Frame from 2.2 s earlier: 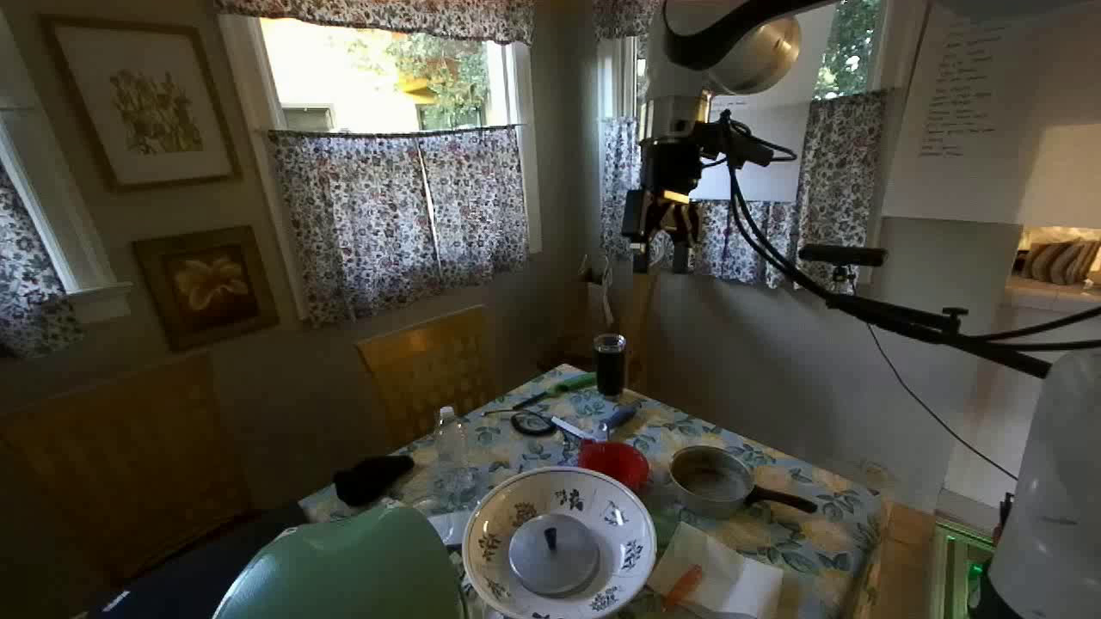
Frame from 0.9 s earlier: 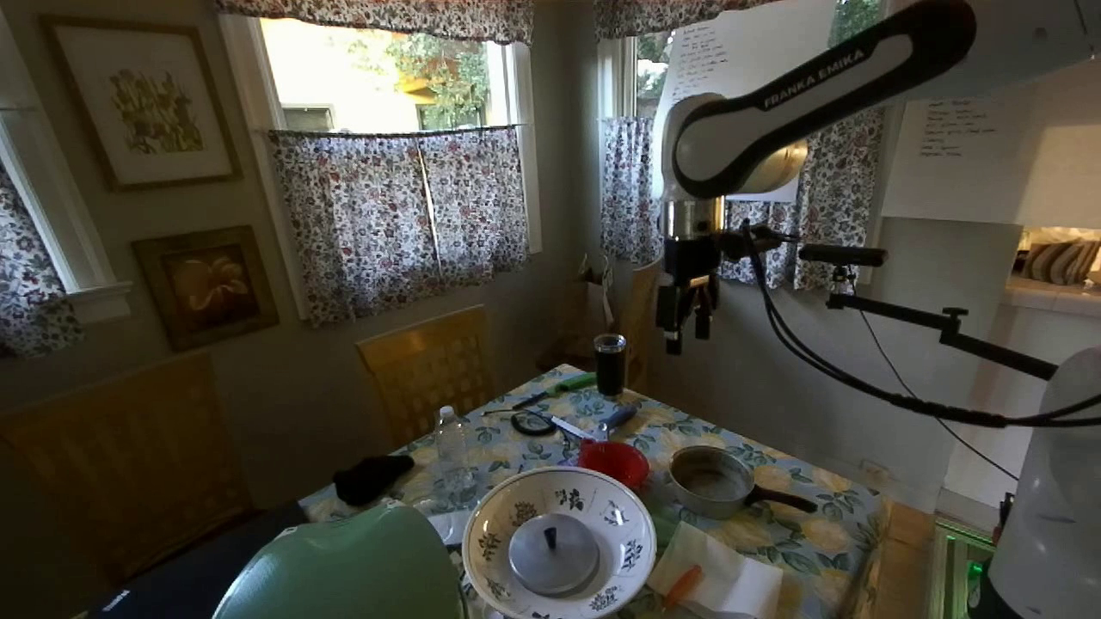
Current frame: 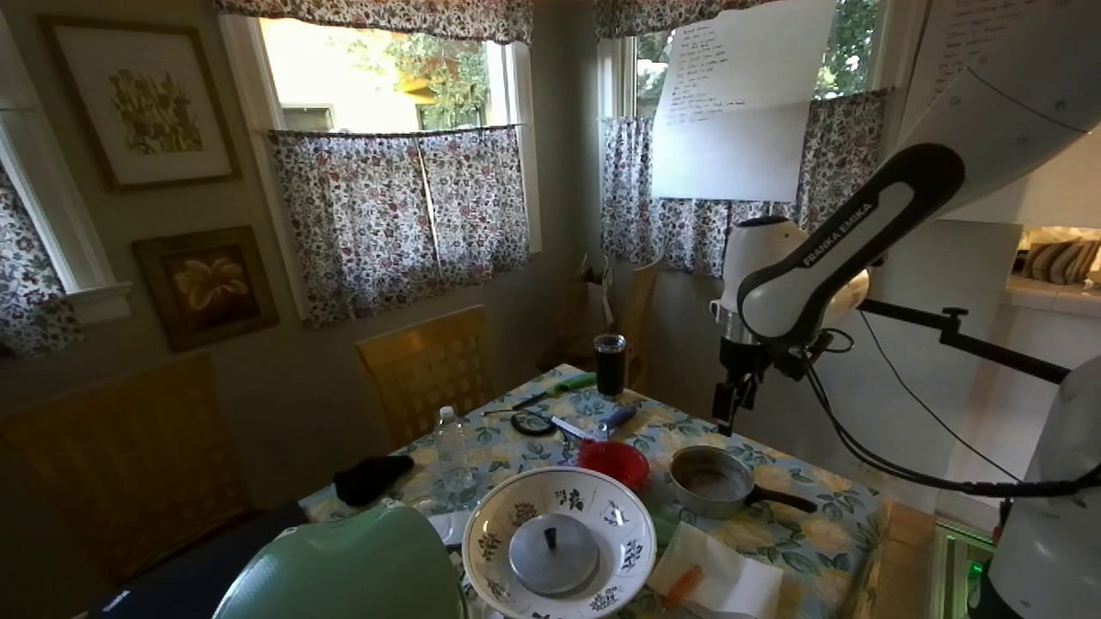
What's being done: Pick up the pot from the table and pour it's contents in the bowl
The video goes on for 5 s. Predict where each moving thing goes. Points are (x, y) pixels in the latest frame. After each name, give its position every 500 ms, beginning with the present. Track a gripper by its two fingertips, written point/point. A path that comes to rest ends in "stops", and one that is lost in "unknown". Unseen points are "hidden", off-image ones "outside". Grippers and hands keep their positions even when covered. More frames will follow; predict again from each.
metal saucepan with black handle: (722, 483) (722, 483) (722, 483) (722, 483) (722, 483) (722, 483) (722, 483) (722, 483) (722, 482) (719, 465) (699, 441)
gripper: (746, 408)/(725, 432) (783, 431)/(767, 455) (784, 437)/(770, 462) (780, 436)/(766, 461) (784, 456)/(772, 484) (791, 473)/(784, 502) (788, 481)/(780, 511) (779, 494)/(774, 512) (776, 499)/(773, 507) (774, 481)/(771, 489) (751, 443)/(749, 452)

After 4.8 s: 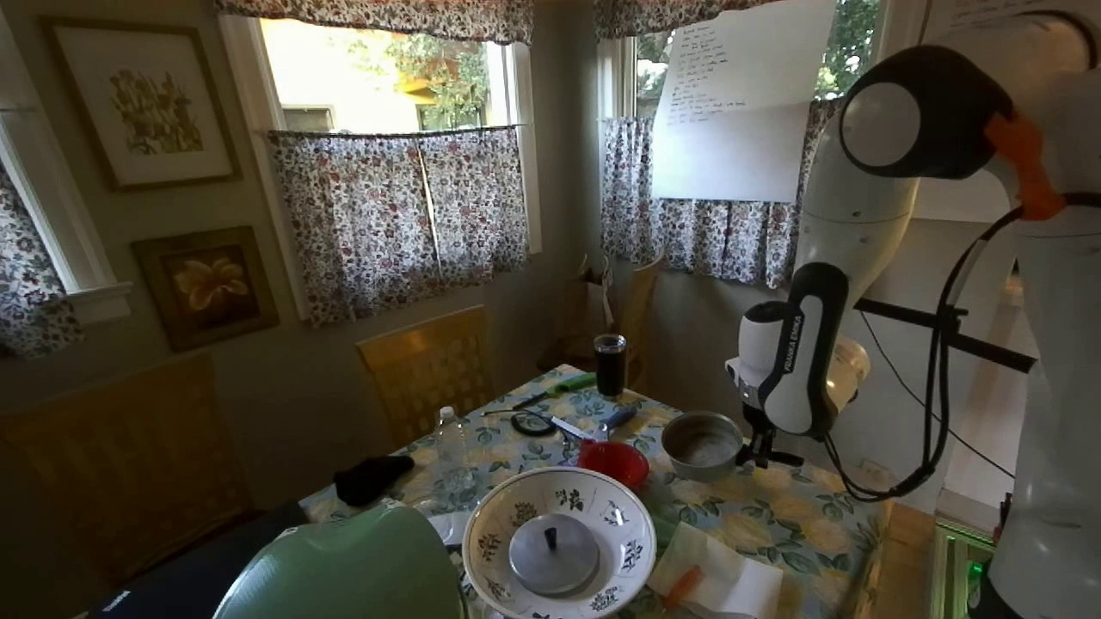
metal saucepan with black handle: (714, 447) (678, 432) (642, 416) (616, 405) (610, 401) (605, 397) (600, 389) (592, 384) (576, 384) (570, 379) (564, 375)
gripper: (764, 457)/(761, 465) (725, 429)/(722, 439) (686, 420)/(683, 431) (672, 414)/(670, 426) (675, 413)/(673, 425) (668, 397)/(669, 410) (659, 371)/(661, 384) (651, 361)/(656, 374) (625, 357)/(632, 369) (606, 352)/(616, 361) (603, 341)/(614, 347)

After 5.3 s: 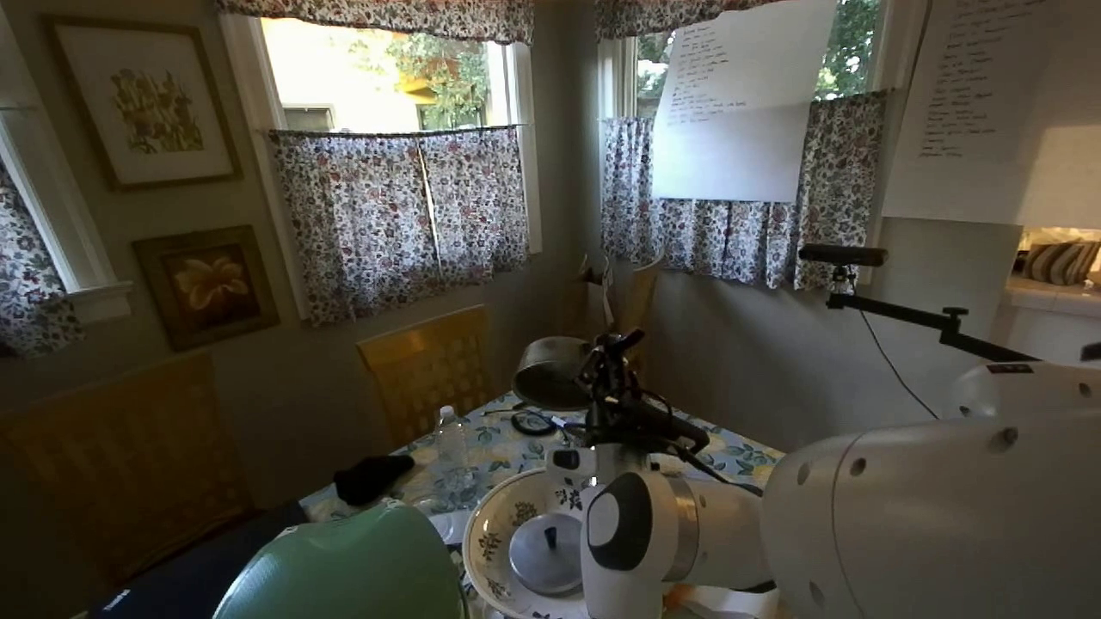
metal saucepan with black handle: (561, 373) (549, 373) (553, 375) (557, 378) (564, 378) (583, 362) (608, 355) (640, 370) (663, 383) (674, 383) (679, 385)
gripper: (598, 338)/(609, 344) (588, 340)/(599, 344) (590, 341)/(601, 347) (602, 344)/(611, 351) (607, 343)/(615, 351) (637, 333)/(642, 344) (677, 342)/(678, 355) (706, 375)/(703, 388) (731, 412)/(724, 422) (722, 410)/(714, 418) (734, 407)/(726, 415)

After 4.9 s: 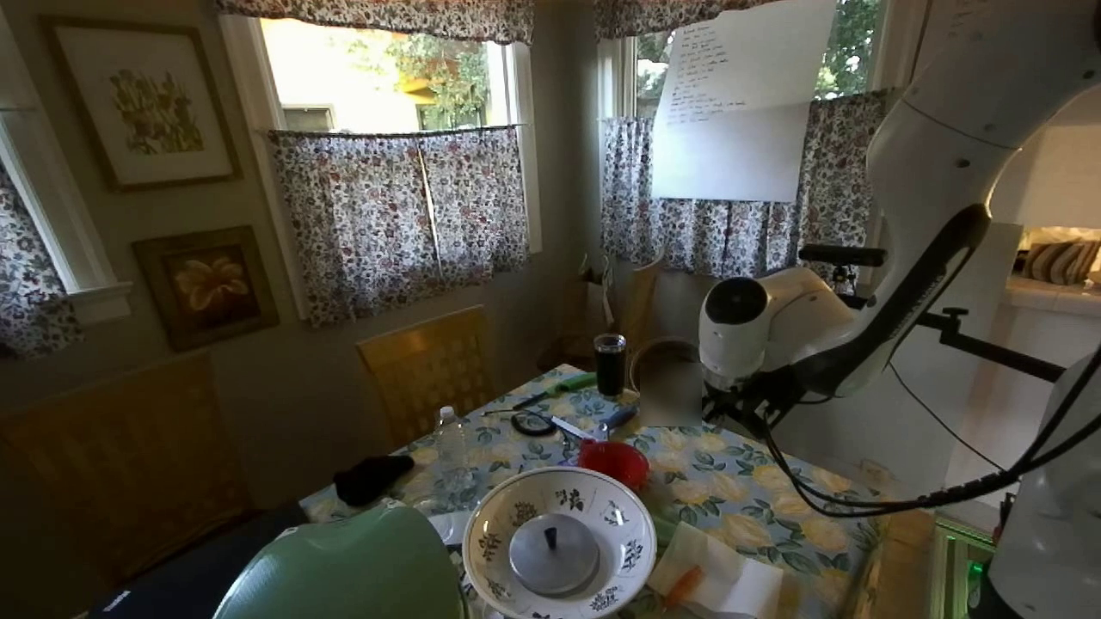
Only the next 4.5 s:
metal saucepan with black handle: (676, 383) (686, 390) (691, 420) (686, 424) (681, 424) (675, 423) (669, 423) (664, 427) (668, 435) (669, 435)
gripper: (727, 408)/(719, 417) (731, 417)/(723, 423) (729, 449)/(721, 454) (728, 463)/(720, 466) (716, 445)/(707, 448) (710, 442)/(703, 445) (704, 438)/(697, 442) (700, 441)/(693, 445) (707, 436)/(691, 446) (714, 413)/(685, 432)

